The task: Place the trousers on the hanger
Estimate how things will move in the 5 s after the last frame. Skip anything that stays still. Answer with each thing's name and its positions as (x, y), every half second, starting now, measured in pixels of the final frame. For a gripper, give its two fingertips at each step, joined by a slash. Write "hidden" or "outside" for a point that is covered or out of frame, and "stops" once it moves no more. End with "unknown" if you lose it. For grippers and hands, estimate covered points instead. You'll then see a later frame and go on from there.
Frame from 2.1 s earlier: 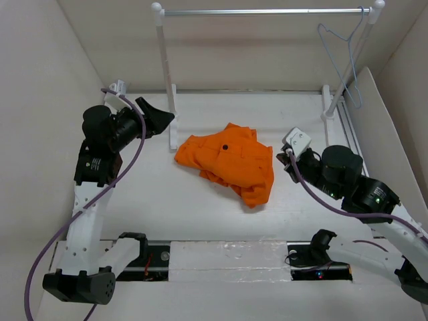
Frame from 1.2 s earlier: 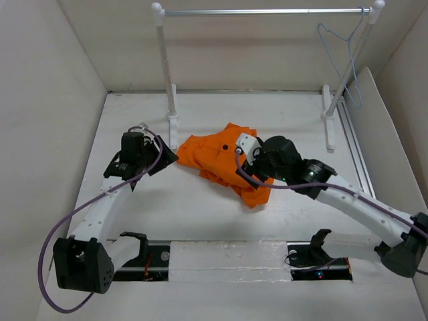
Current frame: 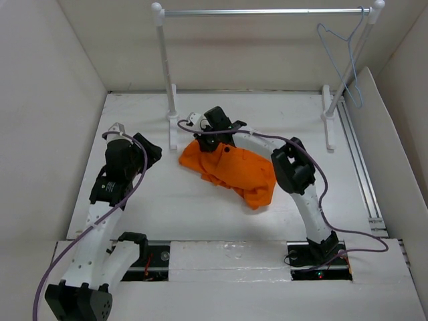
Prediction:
orange trousers: (233, 165) (232, 154) (284, 168) (279, 179) (273, 179) (249, 181) (234, 182) (240, 182) (241, 183) (240, 182) (232, 176)
robot's left gripper: (147, 157)/(159, 148) (159, 152)/(174, 142) (172, 150)/(189, 143) (200, 197)/(221, 196) (221, 204)/(226, 205) (162, 158)/(165, 157) (149, 146)/(155, 144) (142, 140)/(163, 134) (166, 178)/(184, 175) (164, 162)/(166, 162) (127, 110)/(129, 109)
robot's right gripper: (202, 149)/(202, 149) (211, 118)/(211, 117) (293, 90)/(294, 89) (308, 113)/(309, 113) (300, 118)/(302, 117) (297, 137)/(298, 137) (299, 165)/(300, 165) (289, 148)/(307, 144) (271, 171)/(281, 164) (266, 181)/(276, 174) (264, 181)/(274, 173)

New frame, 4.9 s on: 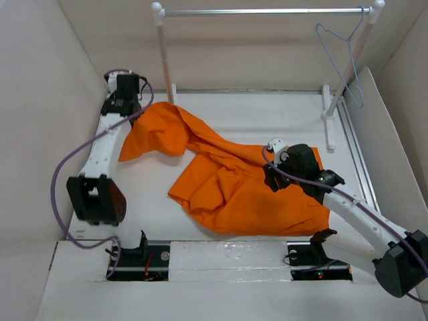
orange trousers: (233, 177) (227, 175) (227, 175) (228, 174) (229, 172) (229, 163) (224, 165) (220, 167) stops
robot's left gripper: (128, 116)/(130, 115) (130, 128)/(147, 123) (173, 180)/(195, 178) (173, 184)/(191, 179) (178, 179)/(180, 178) (167, 180)/(169, 179) (145, 169)/(156, 160) (174, 164)/(190, 160) (217, 171)/(231, 174) (223, 181)/(231, 183) (225, 188)/(228, 189)
robot's right gripper: (264, 181)/(274, 174) (271, 173)/(278, 167) (305, 159)/(322, 158) (307, 159)/(322, 161) (319, 148)/(319, 148) (324, 136)/(339, 138) (289, 153)/(304, 151) (300, 174)/(300, 174) (292, 173)/(299, 171) (287, 181)/(295, 178) (289, 184)/(295, 181)

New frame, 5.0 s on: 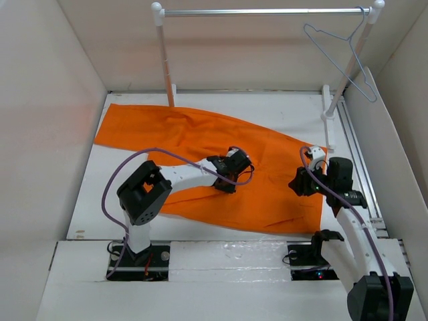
orange trousers: (220, 167) (220, 167) (219, 166) (217, 159) (217, 159) (215, 159) (205, 160) (205, 161) (210, 162) (217, 160) (218, 149)
robot's left gripper: (225, 188)/(228, 190) (200, 164)/(202, 164) (156, 159)/(159, 157) (143, 157)/(145, 156) (143, 149)/(145, 147) (121, 145)/(124, 143) (56, 166)/(58, 163) (90, 164)/(92, 162) (99, 153)/(102, 152) (126, 143)/(128, 142) (91, 127)/(93, 125)
robot's right gripper: (288, 184)/(295, 181) (294, 196)/(308, 194) (309, 182)/(320, 183) (308, 151)/(317, 151) (319, 179)/(334, 184) (314, 194)/(322, 199) (316, 199)/(329, 205) (317, 198)/(329, 203) (335, 187)/(335, 187) (344, 172)/(344, 172) (337, 150)/(337, 150)

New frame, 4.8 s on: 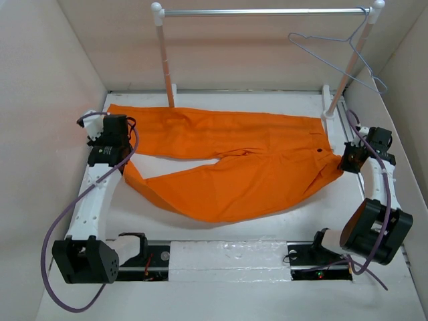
orange trousers: (220, 158) (215, 140) (212, 133) (210, 130) (209, 130) (213, 139) (222, 153) (236, 163) (243, 167) stops
robot's left gripper: (105, 149)/(107, 148) (84, 122)/(86, 120) (74, 119)/(75, 117) (76, 114)/(77, 112) (82, 105)/(87, 98) (123, 125)/(136, 114) (149, 143)/(162, 136) (131, 146)/(145, 137) (113, 151)/(122, 139) (121, 147)/(123, 146) (112, 129)/(113, 128)
robot's right gripper: (340, 167)/(340, 167) (333, 133)/(333, 133) (315, 110)/(315, 110) (307, 106)/(320, 110) (303, 133)/(315, 136) (293, 142)/(293, 142) (328, 186)/(328, 186) (333, 153)/(336, 154) (265, 172)/(272, 166) (265, 178)/(271, 171) (274, 178)/(284, 171)

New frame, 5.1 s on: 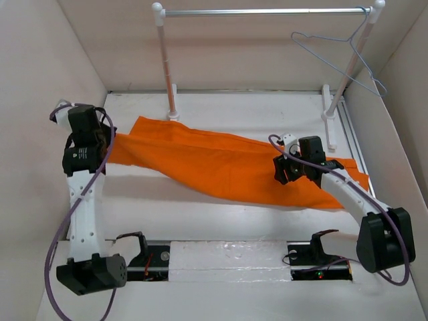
orange trousers: (239, 167) (240, 166) (242, 166) (242, 167) (241, 166) (240, 165) (238, 164) (237, 163) (238, 161) (239, 160) (224, 165)
robot's left gripper: (108, 132)/(110, 130) (123, 115)/(125, 113) (124, 127)/(126, 126) (124, 128)/(126, 127) (124, 129)/(125, 127) (115, 125)/(117, 123) (109, 123)/(110, 121) (124, 115)/(125, 114) (117, 122)/(131, 115) (144, 139)/(152, 131) (115, 168)/(119, 157)
robot's right gripper: (275, 177)/(285, 171) (277, 171)/(287, 166) (254, 145)/(259, 139) (245, 153)/(249, 148) (248, 156)/(248, 156) (256, 144)/(256, 144) (262, 140)/(262, 140) (262, 137)/(262, 137) (263, 138)/(270, 135) (261, 138)/(263, 136) (288, 154)/(301, 150)

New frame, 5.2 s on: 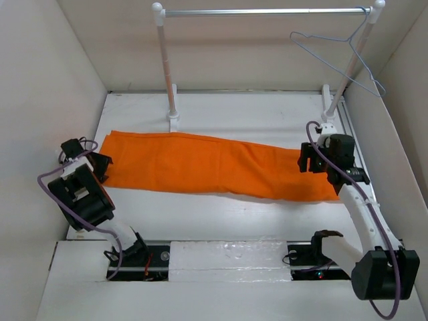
robot's left gripper: (107, 176)/(111, 164) (195, 141)/(208, 136) (185, 175)/(197, 172) (159, 180)/(166, 170) (180, 170)/(190, 165) (198, 173)/(209, 171) (196, 176)/(207, 174) (184, 159)/(194, 154) (174, 162)/(183, 155) (170, 163)/(178, 155) (179, 160)/(190, 154)
robot's right gripper: (299, 161)/(315, 160) (338, 172)/(354, 179) (340, 193)/(351, 202) (347, 198)/(349, 200) (360, 164)/(367, 166) (333, 154)/(345, 157) (329, 153)/(338, 155) (330, 155)/(339, 158) (342, 157)/(342, 157) (350, 160)/(350, 160) (353, 153)/(368, 159)

